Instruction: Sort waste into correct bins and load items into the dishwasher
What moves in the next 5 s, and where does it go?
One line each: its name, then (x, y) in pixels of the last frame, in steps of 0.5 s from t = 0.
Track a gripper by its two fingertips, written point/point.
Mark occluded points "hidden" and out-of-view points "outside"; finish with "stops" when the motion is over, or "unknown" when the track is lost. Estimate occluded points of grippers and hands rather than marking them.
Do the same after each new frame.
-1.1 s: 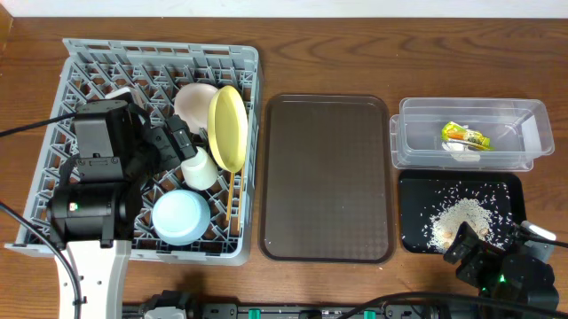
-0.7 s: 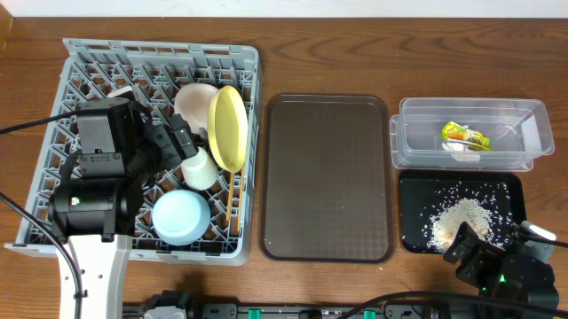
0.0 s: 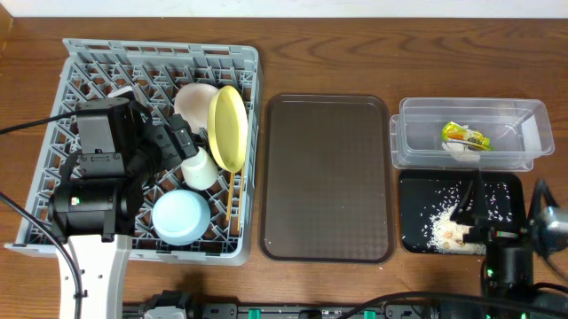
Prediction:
robot's left gripper: (140, 145)/(186, 126) (140, 145)/(186, 126) (140, 145)/(186, 126) (140, 145)/(186, 126) (140, 145)/(186, 126) (140, 145)/(186, 126) (139, 148)/(186, 129) (141, 214)/(187, 200) (135, 173)/(181, 169) (151, 172)/(193, 168) (155, 183)/(200, 178)
robot's right gripper: (476, 171)/(535, 180) (425, 174)/(483, 165) (401, 187)/(450, 176) (419, 181)/(469, 180) (424, 179)/(473, 182) stops

